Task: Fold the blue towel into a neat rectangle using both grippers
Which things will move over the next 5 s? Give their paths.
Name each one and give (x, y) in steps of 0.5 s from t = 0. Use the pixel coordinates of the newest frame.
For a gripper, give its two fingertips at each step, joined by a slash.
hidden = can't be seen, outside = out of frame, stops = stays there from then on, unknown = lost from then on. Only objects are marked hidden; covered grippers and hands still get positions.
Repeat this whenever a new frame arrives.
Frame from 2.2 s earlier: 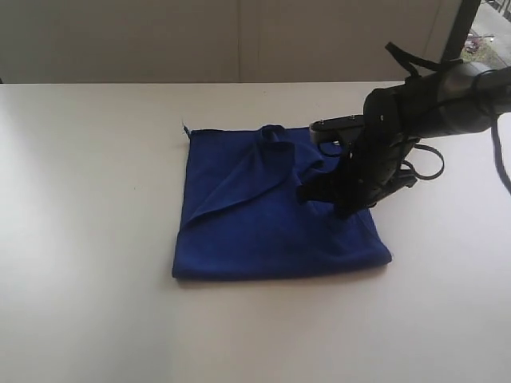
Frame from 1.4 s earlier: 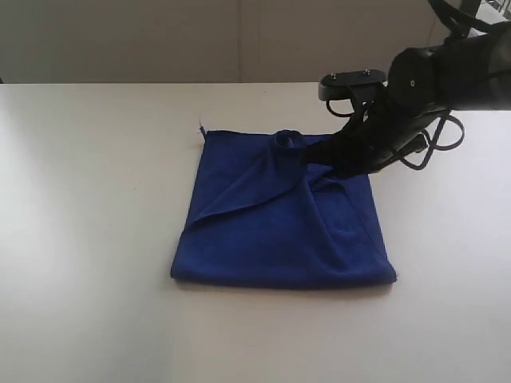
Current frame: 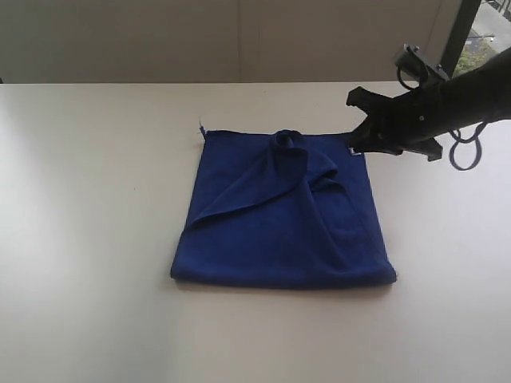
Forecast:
robot's left gripper: outside outside outside outside outside (139, 148)/(142, 148) (279, 145)/(282, 145) (296, 149)/(322, 146) (301, 154)/(325, 152) (309, 163)/(311, 163) (219, 141)/(222, 142)
robot's right gripper: (346, 143)/(352, 147) (328, 150)/(342, 163) (329, 157)/(344, 170) (337, 170)/(338, 170) (351, 140)/(351, 140) (372, 122)/(372, 122) (369, 148)/(370, 148) (376, 147)/(376, 148) (376, 147)/(376, 147) (376, 146)/(376, 147) (359, 148)/(360, 148)

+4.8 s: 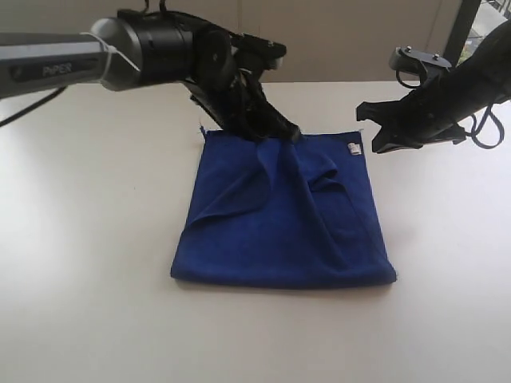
robot's left gripper: (260, 135)/(263, 136) (211, 167)/(213, 168) (200, 183)/(203, 185) (200, 183)/(203, 185) (202, 183)/(205, 184) (204, 184)/(206, 185) (206, 183)/(208, 184) (208, 181)/(210, 182) stops
robot's right gripper: (373, 147)/(373, 147) (339, 146)/(341, 146) (309, 144)/(327, 151) (323, 123)/(339, 134) (307, 145)/(320, 157) (304, 138)/(318, 146) (293, 127)/(306, 134) (319, 125)/(334, 133) (310, 126)/(325, 135) (310, 133)/(325, 142) (312, 136)/(325, 146)

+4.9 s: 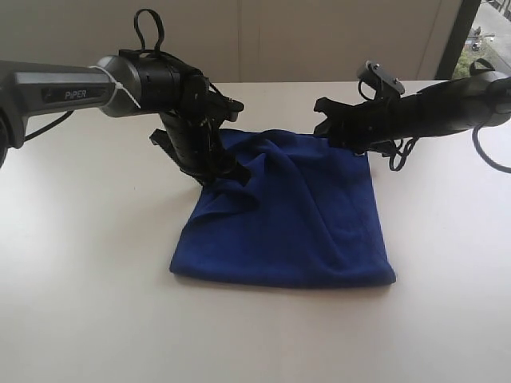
blue towel: (284, 212) (285, 211) (284, 204) (282, 205) (280, 216) (294, 267) (287, 255) (280, 243) (283, 225) (285, 207) (287, 188)
robot's left gripper: (211, 181)/(214, 182) (212, 181)/(214, 182) (205, 134)/(208, 136) (160, 141)/(163, 143) (138, 197)/(142, 200) (131, 357)/(134, 362) (109, 295)/(112, 299) (115, 127)/(120, 131) (171, 85)/(174, 87) (191, 75)/(194, 77) (199, 70)/(202, 70)
robot's right gripper: (311, 133)/(326, 143) (320, 144)/(323, 146) (338, 116)/(338, 116) (356, 108)/(357, 109) (356, 157)/(357, 156) (465, 354)/(466, 353) (494, 335)/(495, 334) (433, 201)/(434, 201) (412, 154)/(413, 154) (384, 112)/(385, 112) (384, 99)/(385, 99)

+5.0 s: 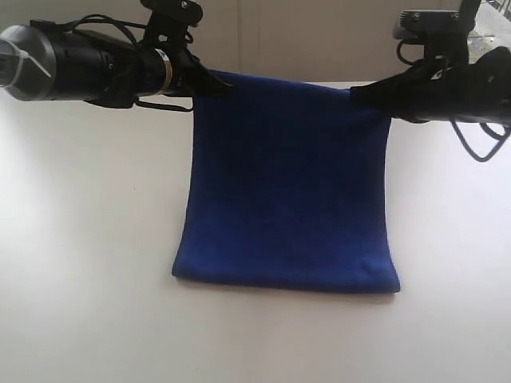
robot's left gripper: (199, 70)/(202, 70) (200, 79)/(203, 80) (215, 85)/(217, 85) (215, 95)/(218, 95) (201, 94)/(204, 95) (175, 92)/(205, 97) (174, 89)/(176, 89) (196, 174)/(198, 174) (197, 191)/(199, 191) (212, 186)/(214, 186) (219, 231)/(220, 230)
robot's right gripper: (384, 99)/(385, 99) (372, 111)/(372, 111) (386, 108)/(387, 108) (384, 125)/(385, 125) (374, 106)/(375, 106) (357, 121)/(388, 116) (367, 121)/(368, 121) (356, 217)/(356, 216) (357, 210)/(357, 210) (359, 190)/(359, 190) (366, 226)/(367, 226)

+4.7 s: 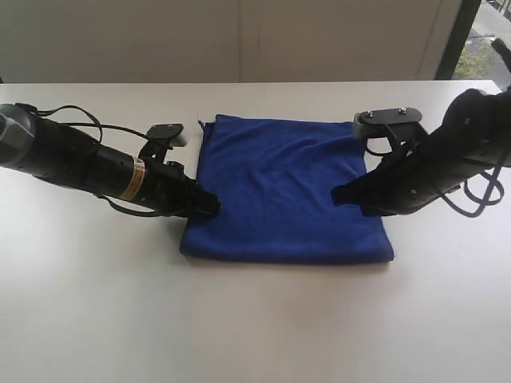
blue towel: (283, 193) (282, 198) (280, 202) (278, 207) (278, 207) (278, 207) (278, 207) (278, 207) (277, 205) stops
robot's left gripper: (219, 214)/(221, 214) (214, 238)/(216, 238) (209, 236)/(211, 236) (204, 160)/(206, 160) (189, 100)/(191, 100) (191, 138)/(208, 132) (199, 137)/(216, 131) (205, 143)/(214, 140) (208, 122)/(210, 121) (203, 122)/(206, 121) (209, 122)/(212, 121)
robot's right gripper: (362, 208)/(363, 208) (367, 235)/(367, 235) (371, 266)/(371, 266) (370, 236)/(370, 236) (371, 210)/(371, 210) (370, 220)/(370, 220) stops

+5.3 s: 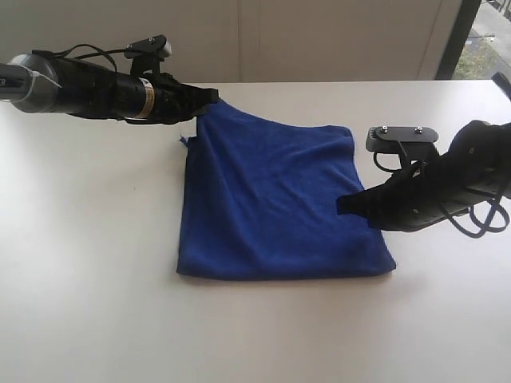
robot's left gripper: (206, 111)/(209, 111) (190, 146)/(192, 145) (187, 143)/(212, 136) (189, 134)/(192, 133) (202, 187)/(203, 186) (195, 174)/(197, 174) (183, 195)/(206, 195) (187, 218)/(209, 218) (200, 220)/(202, 220) (202, 204)/(205, 203) (183, 235)/(186, 234)

